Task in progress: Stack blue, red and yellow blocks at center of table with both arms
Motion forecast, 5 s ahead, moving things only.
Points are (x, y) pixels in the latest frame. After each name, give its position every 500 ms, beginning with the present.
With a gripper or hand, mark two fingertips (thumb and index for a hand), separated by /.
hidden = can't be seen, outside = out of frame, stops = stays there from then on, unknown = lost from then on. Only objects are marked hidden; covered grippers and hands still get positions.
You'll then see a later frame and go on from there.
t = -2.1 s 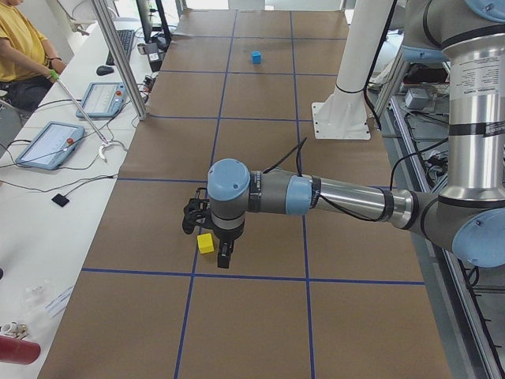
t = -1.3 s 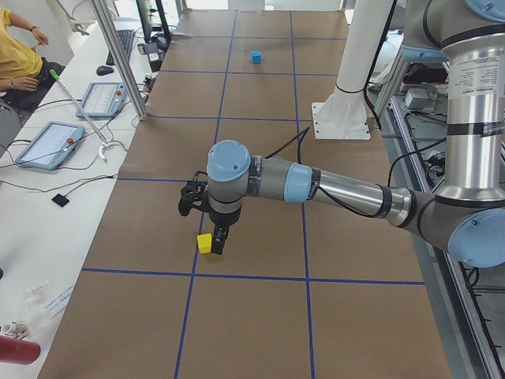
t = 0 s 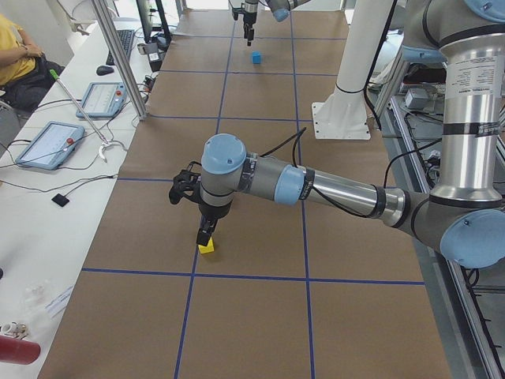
blue block: (256, 57) (256, 57) (256, 57) (252, 59) (244, 64) (244, 82) (244, 99) (245, 112) stops
human hand on the left: (38, 50)/(43, 52) (37, 48)/(42, 51) (35, 47)/(41, 49) (36, 47)/(41, 50) (40, 49)/(45, 52) (53, 49)/(58, 52) (67, 50)/(72, 52) (77, 50)/(82, 52) (77, 50)/(82, 53) (78, 48)/(83, 51) (80, 46)/(85, 48)
human hand on the right: (36, 49)/(41, 54) (36, 48)/(42, 53) (36, 48)/(44, 52) (37, 46)/(44, 51) (39, 44)/(45, 50) (51, 45)/(57, 49) (64, 46)/(70, 49) (75, 45)/(80, 47) (84, 39)/(88, 41) stops
robot's left gripper: (204, 242)/(215, 215) (204, 241)/(215, 215) (204, 241)/(215, 215) (204, 241)/(215, 215) (204, 241)/(215, 215) (204, 241)/(215, 215) (204, 242)/(216, 215) (204, 242)/(216, 215) (204, 242)/(216, 215) (203, 239)/(214, 214) (206, 211)/(215, 189)
robot's right gripper: (248, 49)/(245, 43) (252, 59)/(248, 52) (254, 63)/(251, 56) (253, 63)/(251, 59) (241, 69)/(240, 64) (237, 89)/(237, 84) (237, 108)/(239, 102) (242, 118)/(243, 112) (241, 119)/(243, 108) (222, 93)/(224, 83) (214, 50)/(213, 43)

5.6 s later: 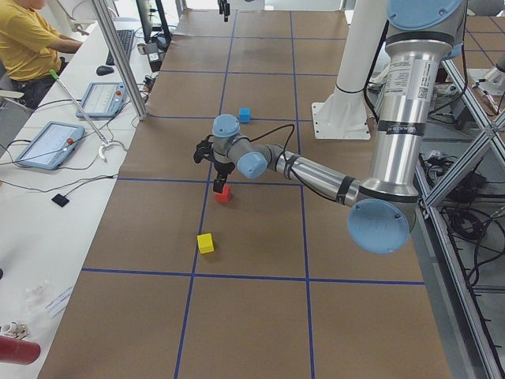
red block: (223, 193) (223, 193) (223, 193) (225, 186) (226, 169) (227, 140) (231, 126) (236, 118) (242, 110) stops
human hand on the left: (81, 43)/(86, 45) (78, 49)/(82, 51) (74, 55)/(78, 58) (70, 60)/(73, 64) (65, 66)/(67, 70) (59, 72)/(61, 76) (56, 74)/(59, 79) (56, 75)/(58, 80) stops
human hand on the right: (79, 41)/(84, 43) (80, 42)/(85, 44) (82, 43)/(87, 45) (82, 43)/(87, 45) (82, 42)/(87, 44) (82, 42)/(87, 44) (80, 45)/(85, 47) (78, 48)/(82, 51) (75, 52)/(78, 55) (75, 52)/(78, 55) (69, 46)/(73, 51)
robot's left gripper: (219, 193)/(227, 175) (215, 195)/(222, 178) (217, 201)/(225, 184) (223, 197)/(228, 187) (222, 180)/(226, 170) (223, 147)/(224, 138) (241, 119)/(241, 111) (246, 112)/(246, 106) stops
robot's right gripper: (225, 27)/(221, 20) (230, 22)/(224, 16) (230, 22)/(225, 15) (230, 22)/(225, 16) (233, 22)/(229, 15) (240, 16)/(237, 10) stops

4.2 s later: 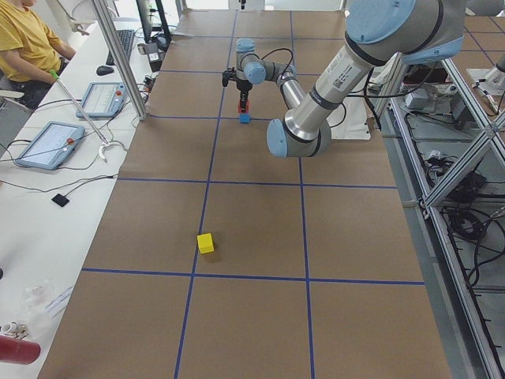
human hand on the left: (55, 77)/(57, 81) (55, 77)/(58, 81) (55, 80)/(58, 83) (55, 82)/(58, 85) (55, 82)/(58, 85) (55, 82)/(58, 85) outside outside outside outside (47, 95)/(49, 99)
human hand on the right: (74, 54)/(77, 57) (76, 51)/(79, 54) (65, 43)/(68, 49) (56, 37)/(60, 46) (61, 43)/(65, 50) (66, 50)/(71, 54) (69, 53)/(73, 55) (69, 54)/(74, 56) (68, 56)/(73, 57) (66, 58)/(72, 58) (65, 59)/(72, 59)
robot's left gripper: (244, 113)/(245, 107) (244, 114)/(245, 107) (244, 114)/(245, 107) (244, 114)/(245, 107) (244, 114)/(245, 107) (244, 113)/(246, 106) (239, 111)/(241, 100) (225, 124)/(229, 110) (210, 169)/(217, 154) (204, 217)/(211, 198) (208, 244)/(211, 223)

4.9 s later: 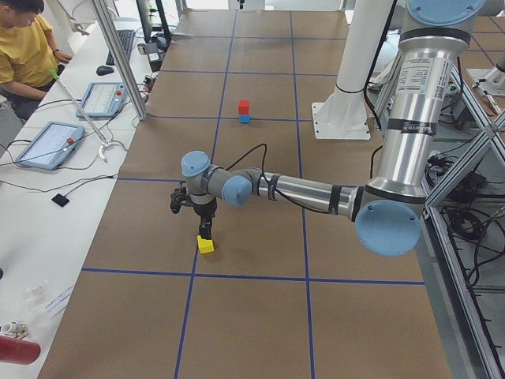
yellow block: (205, 243) (205, 243) (205, 243) (205, 243) (205, 242) (204, 234) (202, 185) (216, 138) (232, 110) (238, 100) (241, 96)
human hand on the left: (50, 95)/(52, 99) (38, 97)/(39, 102) (26, 100)/(26, 106) (20, 101)/(19, 107) stops
robot's left gripper: (208, 238)/(212, 218) (206, 252)/(206, 230) (206, 252)/(204, 231) (207, 254)/(206, 233) (208, 253)/(207, 232) (206, 241)/(207, 228) (200, 195)/(202, 184) (215, 143)/(217, 135) (236, 107)/(237, 100) (242, 100)/(243, 93) (243, 102)/(244, 95)

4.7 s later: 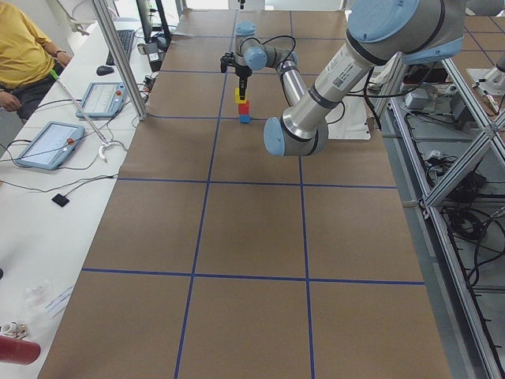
robot's left gripper: (242, 101)/(243, 94) (244, 103)/(245, 96) (244, 104)/(245, 97) (244, 103)/(245, 96) (244, 103)/(245, 96) (245, 103)/(246, 96) (244, 104)/(245, 97) (244, 103)/(245, 97) (244, 104)/(245, 94) (241, 100)/(243, 88) (224, 124)/(230, 111)

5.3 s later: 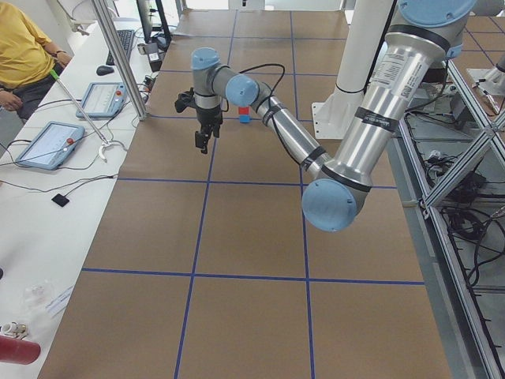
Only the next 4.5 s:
robot's left gripper: (205, 153)/(216, 139) (188, 220)/(205, 200) (204, 279)/(219, 253) (213, 281)/(221, 252) (209, 270)/(218, 242) stops

